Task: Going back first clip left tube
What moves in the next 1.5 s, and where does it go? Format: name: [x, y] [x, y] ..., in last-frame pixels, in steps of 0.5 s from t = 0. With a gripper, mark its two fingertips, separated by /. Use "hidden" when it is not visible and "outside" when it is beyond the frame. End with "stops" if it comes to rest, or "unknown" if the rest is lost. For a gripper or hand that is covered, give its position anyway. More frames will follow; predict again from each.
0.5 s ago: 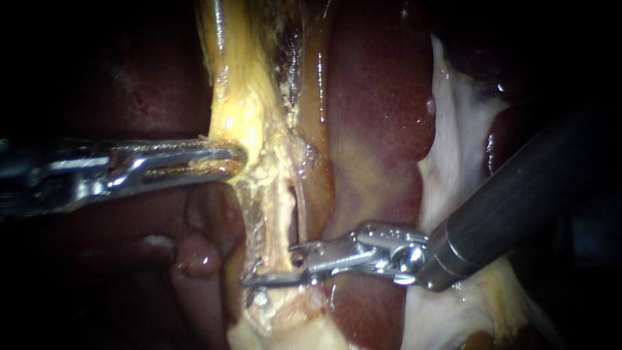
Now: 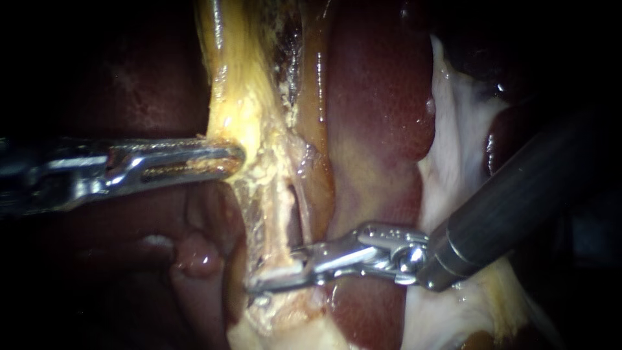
right gripper: [249, 282]/[248, 291] [277, 240]/[285, 293] [321, 200]/[330, 262] [357, 167]/[365, 237]

